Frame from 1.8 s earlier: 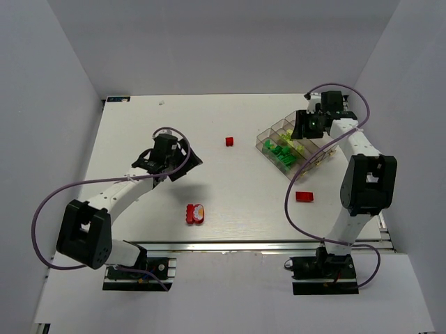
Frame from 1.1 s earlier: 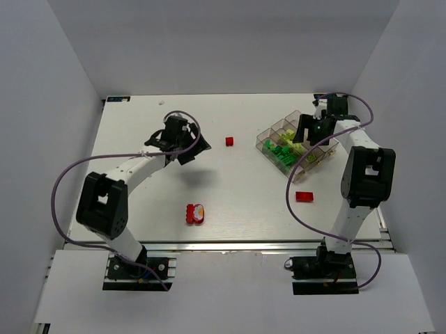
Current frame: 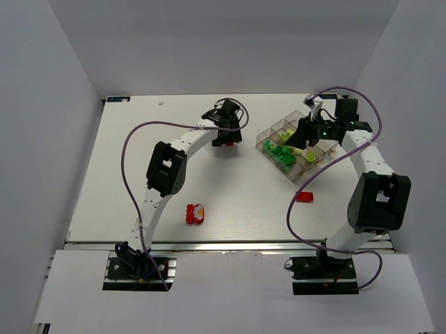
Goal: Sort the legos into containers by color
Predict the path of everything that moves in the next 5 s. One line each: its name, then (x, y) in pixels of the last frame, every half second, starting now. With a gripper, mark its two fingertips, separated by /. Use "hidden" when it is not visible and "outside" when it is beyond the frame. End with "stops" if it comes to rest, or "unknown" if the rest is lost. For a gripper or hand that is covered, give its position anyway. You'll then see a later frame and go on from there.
small red square brick: (229, 141) (227, 141) (233, 147) (241, 146) (242, 144) (242, 146) (241, 147) (241, 147) (242, 145) (274, 136) (305, 127)
robot's left gripper: (221, 145)/(236, 142) (223, 142)/(231, 140) (228, 148)/(235, 147) (240, 145)/(243, 143) (243, 144)/(244, 140) (242, 146)/(243, 142) (242, 146)/(243, 143) (242, 147)/(243, 143) (236, 150)/(240, 141) (209, 146)/(223, 138) (181, 163)/(199, 154)
robot's right gripper: (286, 142)/(292, 137) (285, 144)/(292, 139) (274, 150)/(279, 143) (264, 155)/(264, 141) (251, 160)/(255, 137) (243, 158)/(247, 136) (239, 155)/(241, 140) (239, 150)/(240, 144) (241, 149)/(242, 143) (276, 141)/(280, 137) (308, 131)/(312, 128)

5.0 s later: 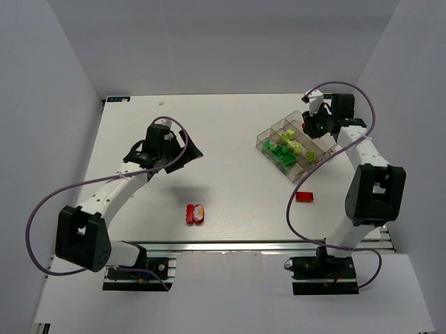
small red square brick: (305, 127) hidden hidden hidden (315, 143) (315, 143) (315, 143) (315, 143) hidden (315, 143) hidden
red rectangular brick: (305, 197) (305, 197) (305, 197) (305, 197) (305, 197) hidden hidden (302, 182) (304, 141) (308, 139) hidden
robot's left gripper: (184, 164)/(202, 155) (171, 173)/(190, 163) (173, 182)/(191, 172) (173, 190)/(191, 180) (173, 192)/(191, 182) (173, 193)/(190, 183) (173, 194)/(190, 184) (175, 197)/(191, 187) (176, 199)/(192, 189) (175, 202)/(192, 192) (179, 208)/(196, 199)
robot's right gripper: (305, 131)/(310, 128) (310, 140)/(318, 135) (307, 146)/(318, 133) (304, 189)/(305, 172) (303, 199)/(304, 181) (300, 199)/(301, 183) (301, 198)/(301, 191) (293, 187)/(293, 179) (304, 133)/(309, 128) (309, 129)/(318, 124) (301, 132)/(315, 121)

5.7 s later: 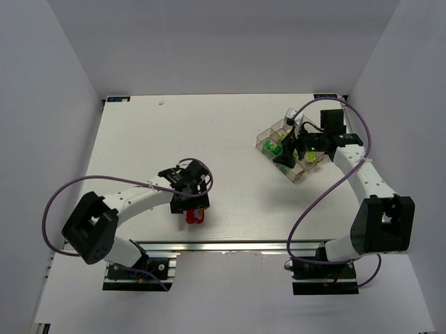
red rounded flower brick: (199, 214) (202, 210) (210, 201) (221, 177) (227, 166) (230, 160) (231, 157) (236, 149) (241, 140) (242, 136) (244, 134)
long red studded brick: (190, 214) (193, 211) (200, 201) (211, 179) (219, 169) (222, 163) (223, 160) (228, 154) (234, 146) (234, 142) (235, 140)
robot's left gripper: (183, 211)/(204, 207) (187, 211)/(206, 209) (195, 202)/(211, 200) (210, 169)/(224, 160) (217, 166)/(230, 157) (221, 161)/(233, 150) (221, 159)/(232, 148) (208, 149)/(220, 135) (216, 137)/(224, 134) (227, 134)/(228, 137) (225, 136)/(229, 138)
robot's right gripper: (273, 159)/(281, 143) (270, 162)/(278, 145) (258, 171)/(264, 156) (233, 166)/(244, 161) (224, 162)/(236, 159) (224, 163)/(236, 160) (226, 159)/(231, 158) (234, 153)/(237, 151) (239, 144)/(239, 142) (242, 141)/(240, 138) (242, 138)/(241, 136)

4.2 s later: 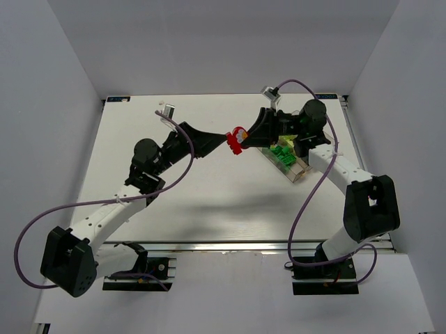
red rounded flower brick: (241, 137) (243, 135) (245, 133) (242, 133) (239, 135) (248, 126) (286, 111) (309, 114) (317, 133) (323, 143) (323, 143)
long red studded brick: (233, 143) (234, 141) (235, 139) (232, 139) (230, 141) (224, 144) (219, 145) (217, 145) (232, 139) (261, 129) (279, 123)
robot's left gripper: (220, 135)/(226, 135) (227, 134)/(229, 137) (224, 137)/(229, 139) (225, 136)/(229, 138) (229, 137)/(230, 138) (224, 141)/(225, 141) (216, 144)/(218, 143) (216, 144)/(218, 143) (227, 138)/(229, 137) (263, 131)/(267, 128) (278, 119)/(282, 115)
robot's right gripper: (240, 143)/(239, 140) (242, 140)/(240, 138) (243, 137)/(242, 134) (241, 139)/(239, 136) (237, 140)/(235, 138) (245, 133)/(244, 131) (277, 108)/(283, 105) (315, 128)/(322, 124) (312, 137)/(326, 128) (319, 123)/(328, 117) (295, 146)/(303, 141)

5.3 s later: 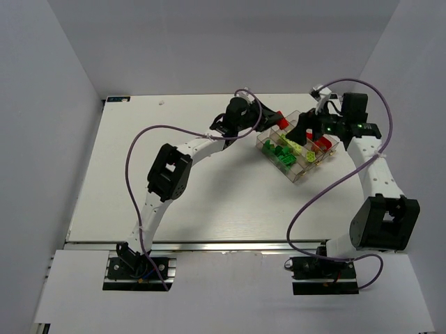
long red studded brick: (281, 120) (279, 128) (278, 125) (280, 125) (295, 123) (301, 123) (299, 124) stops
robot's left gripper: (278, 121)/(282, 117) (276, 130)/(279, 126) (277, 126)/(280, 121) (278, 127)/(281, 122) (271, 130)/(282, 117) (236, 127)/(249, 115) (214, 138)/(229, 127) (202, 144)/(219, 133) (182, 144)/(201, 133) (166, 153)/(187, 145) (165, 154)/(186, 147)
robot's right gripper: (287, 135)/(300, 126) (280, 131)/(296, 124) (278, 135)/(290, 130) (278, 131)/(284, 128) (283, 130)/(287, 128) (310, 127)/(314, 125) (305, 132)/(318, 125) (302, 127)/(320, 117) (293, 137)/(309, 125) (301, 135)/(321, 127) (305, 134)/(326, 128)

